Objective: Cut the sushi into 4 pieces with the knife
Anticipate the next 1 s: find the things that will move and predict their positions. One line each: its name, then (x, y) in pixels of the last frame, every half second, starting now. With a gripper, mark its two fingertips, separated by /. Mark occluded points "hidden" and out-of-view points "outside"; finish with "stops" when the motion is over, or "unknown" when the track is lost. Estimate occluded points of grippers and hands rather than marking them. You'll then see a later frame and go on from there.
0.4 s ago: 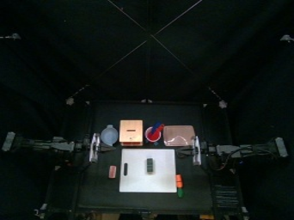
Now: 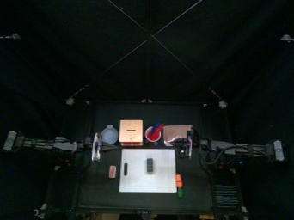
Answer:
robot's right gripper: (173, 143)/(173, 143) (167, 128)/(171, 123) (162, 128)/(166, 120)

